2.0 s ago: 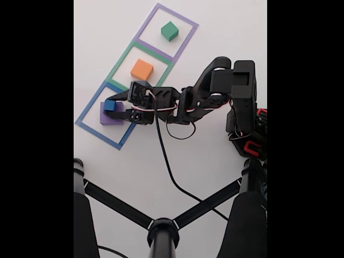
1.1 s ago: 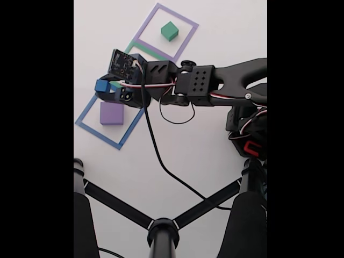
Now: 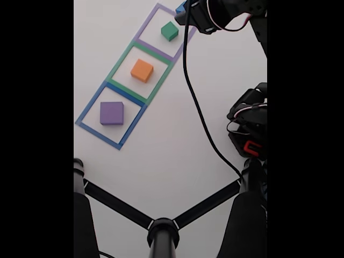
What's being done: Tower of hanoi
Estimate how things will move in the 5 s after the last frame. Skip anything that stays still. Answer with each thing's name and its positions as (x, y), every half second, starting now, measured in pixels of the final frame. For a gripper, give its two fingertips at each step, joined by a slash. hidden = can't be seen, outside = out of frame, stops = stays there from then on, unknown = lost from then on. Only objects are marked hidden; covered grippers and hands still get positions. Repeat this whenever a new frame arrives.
small blue cube: (183, 9) (189, 7) (181, 13) (175, 17) (171, 23) stops
black robot gripper: (186, 5)/(175, 18) (192, 3)/(181, 14) (184, 9)/(173, 17) (177, 13)/(166, 20) (174, 18)/(163, 26) (172, 19)/(159, 29) (171, 17)/(153, 29) (181, 22)/(166, 35) (191, 27)/(178, 41) (191, 34)/(179, 52) (178, 42)/(164, 68)

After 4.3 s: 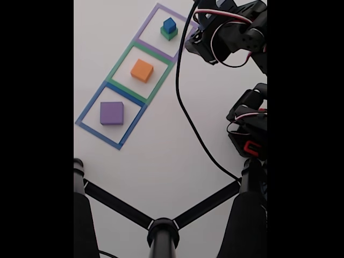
black robot gripper: (197, 31)/(185, 45) (183, 39)/(170, 62) (170, 47)/(154, 78) (156, 55)/(139, 95) (155, 58)/(138, 96) (152, 59)/(135, 96) (149, 59)/(133, 96) (149, 61)/(132, 95) (147, 62)/(132, 92) (145, 60)/(131, 85) (144, 58)/(130, 81)

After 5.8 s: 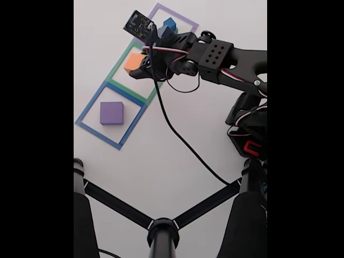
orange cube: (136, 64) (147, 83) (146, 95) (134, 103) (116, 106) (108, 108) (106, 110) (105, 110) (106, 112) (108, 112) (109, 113)
black robot gripper: (141, 53)/(130, 74) (151, 72)/(143, 95) (148, 84)/(141, 107) (135, 93)/(130, 115) (116, 97)/(113, 118) (108, 98)/(104, 120) (106, 99)/(103, 121) (104, 100)/(101, 121) (106, 102)/(102, 123) (107, 102)/(104, 124) (98, 96)/(94, 125)

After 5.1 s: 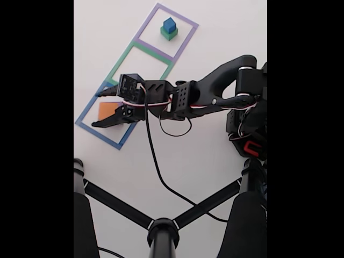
black robot gripper: (96, 95)/(92, 125) (101, 75)/(98, 90) (127, 43)/(123, 53) (161, 15)/(153, 26) (184, 9)/(169, 24) (187, 15)/(162, 35) (191, 19)/(162, 40) (188, 19)/(160, 40) (181, 19)/(154, 40) (176, 19)/(149, 41) (174, 21)/(151, 38)

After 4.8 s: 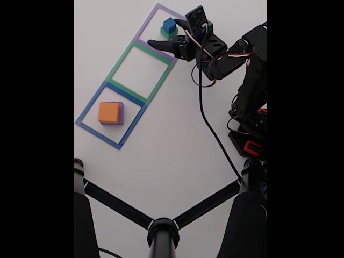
small blue cube: (170, 25) (170, 25) (167, 25) (162, 24) (154, 26) (157, 39) (160, 53) (157, 64) (149, 69) (147, 70) (146, 71)
black robot gripper: (175, 20)/(148, 42) (174, 21)/(156, 33) (171, 21)/(161, 29) (166, 19)/(156, 27) (158, 21)/(148, 31) (161, 34)/(151, 46) (163, 47)/(155, 60) (160, 58)/(152, 70) (151, 63)/(143, 75) (149, 64)/(141, 76) (147, 64)/(139, 77)

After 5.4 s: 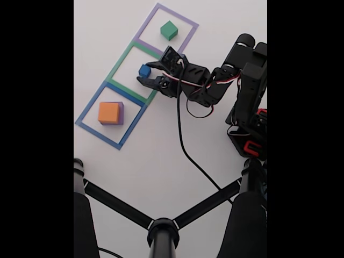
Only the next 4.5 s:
black robot gripper: (146, 64)/(137, 78) (146, 52)/(138, 64) (162, 38)/(156, 45) (194, 16)/(189, 24) (204, 11)/(193, 21) (201, 16)/(180, 31) (197, 19)/(168, 36) (187, 21)/(160, 39) (181, 21)/(154, 40) (176, 26)/(151, 46)

